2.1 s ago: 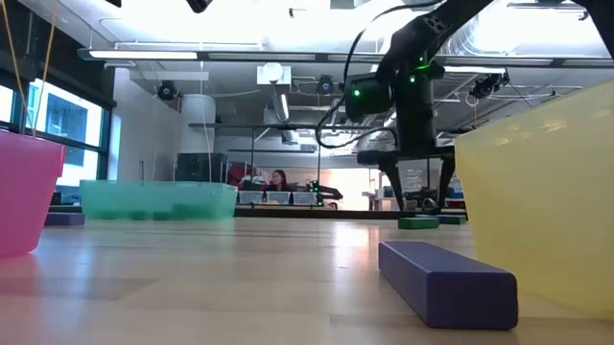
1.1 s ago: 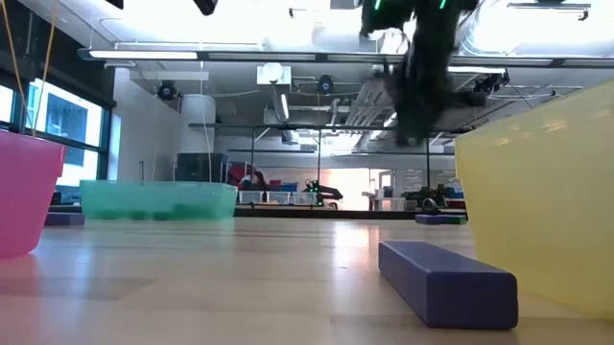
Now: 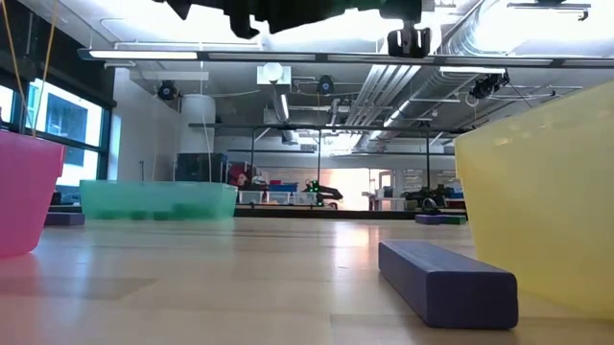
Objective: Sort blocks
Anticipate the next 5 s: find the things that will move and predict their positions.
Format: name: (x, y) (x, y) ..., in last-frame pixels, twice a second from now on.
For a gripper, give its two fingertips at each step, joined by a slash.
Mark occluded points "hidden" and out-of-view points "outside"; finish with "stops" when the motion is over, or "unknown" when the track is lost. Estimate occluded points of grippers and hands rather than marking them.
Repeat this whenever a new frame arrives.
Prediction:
green block: hidden hidden (286, 71) (205, 147) (164, 196) (161, 208) stops
robot's left gripper: outside/(345, 3) outside (281, 65)/(279, 65) (176, 157)/(179, 157) (162, 176)/(178, 175) (218, 83)/(224, 56) (221, 52)/(219, 18) (220, 45)/(216, 8) outside outside outside
robot's right gripper: outside/(360, 3) outside outside/(386, 8) (372, 25)/(385, 50) (379, 27)/(391, 53) (519, 87)/(554, 107) (591, 207)/outside (581, 245)/outside (493, 145)/(499, 147) outside outside

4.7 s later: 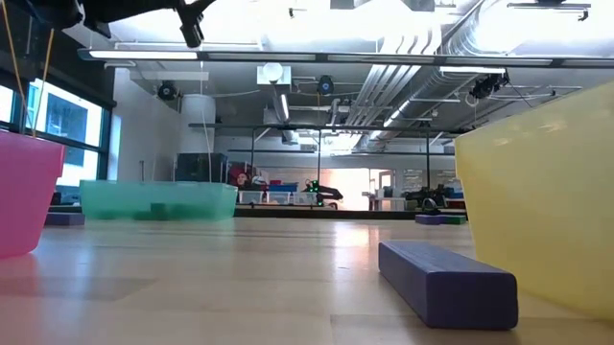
purple block: (428, 219) (428, 219) (428, 219) (428, 219) (429, 219) (429, 219) (424, 201) (410, 156) (402, 129) hidden hidden
robot's left gripper: outside outside outside (250, 20)/outside (247, 21)/outside (247, 24)/outside (247, 24)/outside (245, 20)/outside (247, 18)/outside outside outside
robot's right gripper: outside outside outside (408, 121)/(433, 122) (427, 193)/(452, 195) (422, 213)/(446, 214) (428, 229)/(445, 229) (430, 193)/(434, 193) (374, 89)/(377, 92) outside outside

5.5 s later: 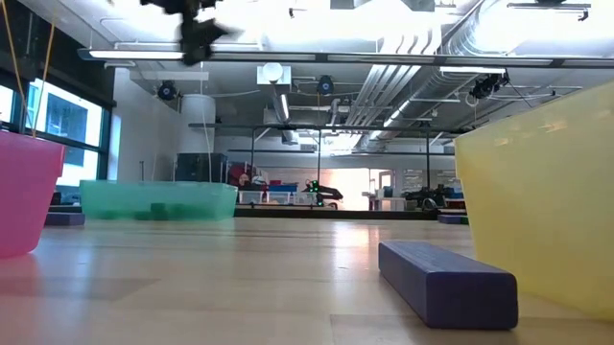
robot's left gripper: (252, 19)/outside (88, 165)/(77, 163) (84, 196)/(70, 198) (88, 218)/(64, 219) (72, 225)/(46, 227) (135, 183)/(131, 182) outside outside outside outside outside
robot's right gripper: outside outside (548, 14)/(583, 74) (530, 19)/(566, 76) (523, 20)/(558, 77) outside outside outside outside outside outside

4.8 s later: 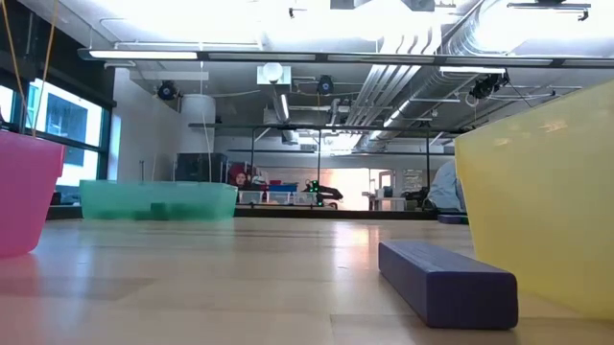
robot's left gripper: outside outside outside outside outside (265, 11)/outside (77, 136)/(31, 121) (69, 187)/(6, 180) (37, 220)/outside (27, 231)/outside (40, 232)/(26, 233)
robot's right gripper: outside outside outside outside outside outside outside outside/(576, 35) outside/(545, 40) outside/(536, 40) outside/(517, 34)

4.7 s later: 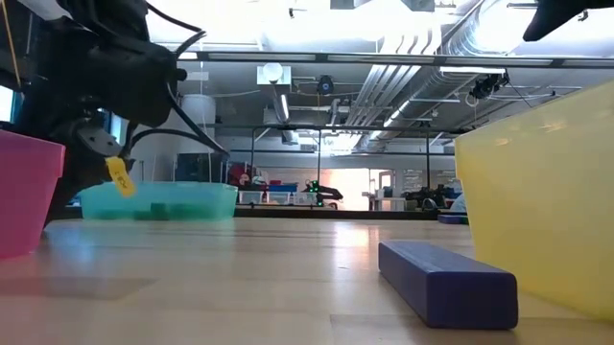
purple block: hidden (38, 224) (39, 224) (39, 224) (48, 224) (86, 188) hidden hidden hidden hidden hidden
robot's left gripper: (28, 235)/outside (76, 221)/(76, 221) (130, 149)/(125, 148) (57, 202)/(13, 197) (60, 225)/(13, 225) (61, 226)/(51, 226) (264, 15)/(262, 11) outside outside outside outside
robot's right gripper: outside/(529, 40) outside/(516, 28) outside/(523, 10) outside/(497, 12) outside/(496, 16) outside/(497, 4) outside outside outside outside outside

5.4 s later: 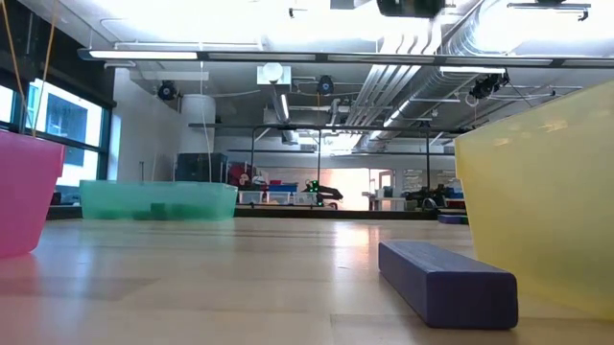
purple block: (445, 283) (445, 283) (445, 283) (445, 283) (387, 256) (326, 234) (295, 229) (285, 228) (279, 228) stops
robot's left gripper: outside outside outside outside outside outside outside outside (226, 54)/(219, 25) (289, 180)/(294, 176) (270, 245)/(277, 250)
robot's right gripper: outside (408, 113)/(408, 113) (412, 164)/(412, 164) (430, 247)/(430, 247) (373, 237)/(373, 237) (329, 222)/(329, 222) (290, 218)/(290, 218) (297, 138)/(297, 138) (411, 46)/(411, 46) (486, 39)/(486, 39) (428, 17)/(428, 17)

